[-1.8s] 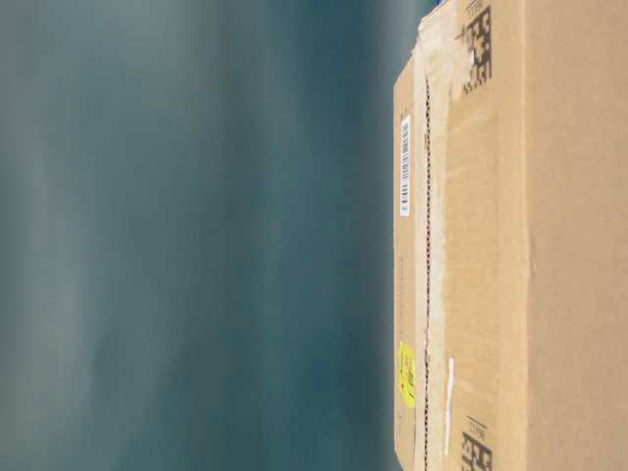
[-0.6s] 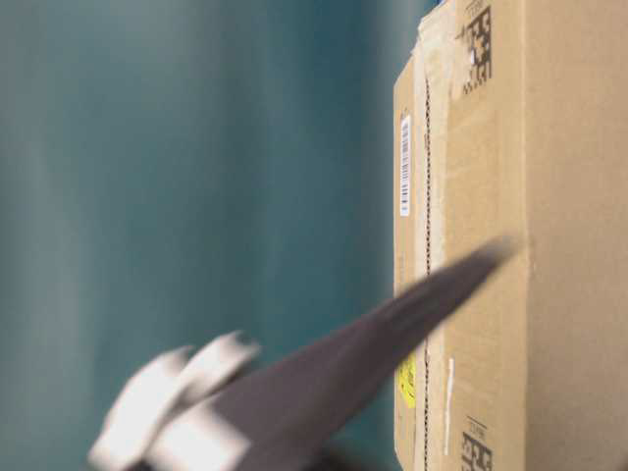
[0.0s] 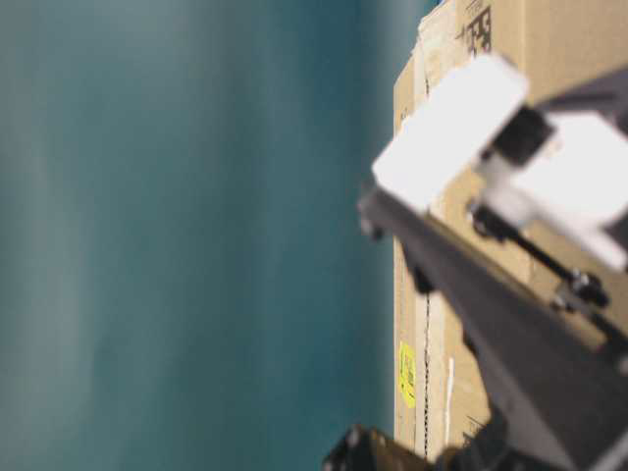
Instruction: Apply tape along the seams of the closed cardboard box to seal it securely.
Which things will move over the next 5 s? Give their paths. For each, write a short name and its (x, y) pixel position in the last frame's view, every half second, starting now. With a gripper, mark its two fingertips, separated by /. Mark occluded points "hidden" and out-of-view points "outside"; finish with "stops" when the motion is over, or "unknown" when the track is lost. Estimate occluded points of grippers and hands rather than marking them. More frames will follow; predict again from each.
strip of tan tape: hidden hidden hidden (463, 6) (356, 178) (410, 250) (426, 266) (428, 267) stops
left gripper: (626, 83)/(626, 285) (626, 166)/(626, 179) (626, 75)/(626, 92) (405, 9)/(420, 34) (297, 200)/(306, 217) (370, 251)/(377, 270) (404, 277)/(408, 293) (414, 288)/(414, 302) (417, 292)/(415, 306) (416, 295)/(415, 310) (414, 298)/(414, 315)
right gripper: outside outside outside outside outside outside outside (282, 176)/(273, 175) (302, 224)/(290, 222) (334, 267)/(319, 265) (372, 273)/(357, 271)

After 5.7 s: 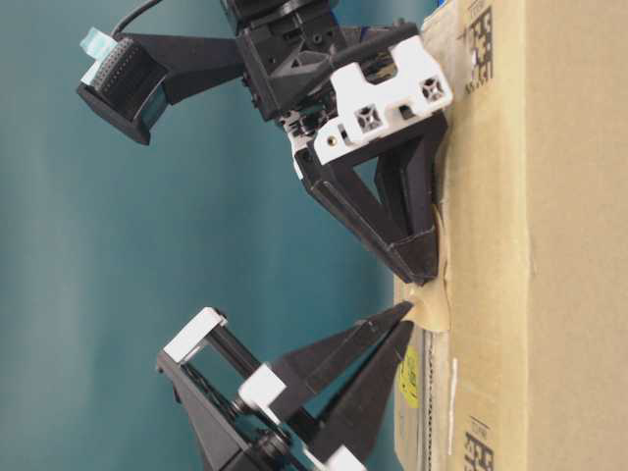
strip of tan tape: (430, 275) (428, 279) (430, 277) (427, 282) (426, 284) (425, 290) (428, 296) stops
left gripper: (411, 303)/(412, 322) (361, 259)/(427, 336) (377, 249)/(428, 328) (378, 260)/(430, 335) (381, 268)/(428, 340) (383, 280)/(426, 353) (364, 285)/(413, 359) (252, 294)/(325, 348) (269, 290)/(303, 313) (352, 281)/(366, 292) (415, 276)/(426, 286)
right gripper: (428, 282)/(412, 280) (428, 283)/(412, 280) (429, 283)/(413, 280) (428, 284)/(412, 281) (428, 284)/(412, 281) (429, 283)/(413, 280) (430, 282)/(414, 280) (430, 282)/(414, 280) (414, 285)/(398, 283) (374, 296)/(358, 292) (403, 305)/(387, 301)

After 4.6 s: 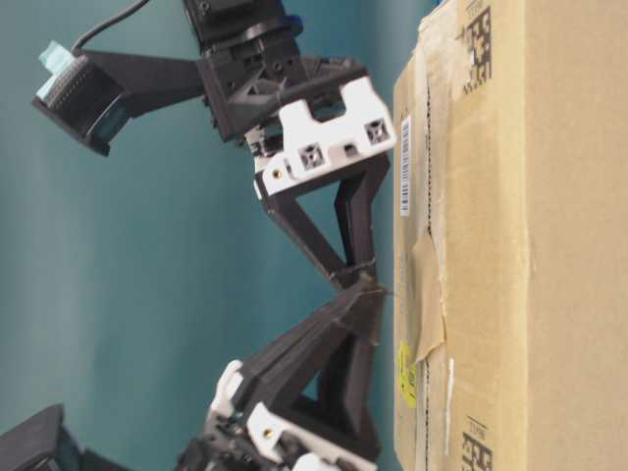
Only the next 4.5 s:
left gripper: (371, 279)/(381, 287) (426, 276)/(438, 287) (426, 313)/(436, 321) (411, 314)/(426, 323) (417, 286)/(434, 299) (438, 291)/(455, 304) (423, 324)/(439, 335) (392, 376)/(405, 386) outside outside
right gripper: (365, 298)/(349, 294) (413, 305)/(397, 302) (429, 280)/(417, 275) (409, 267)/(397, 263) (402, 310)/(388, 307) (427, 324)/(410, 321) (427, 300)/(411, 296) (420, 227)/(407, 223) (211, 126)/(199, 127) outside

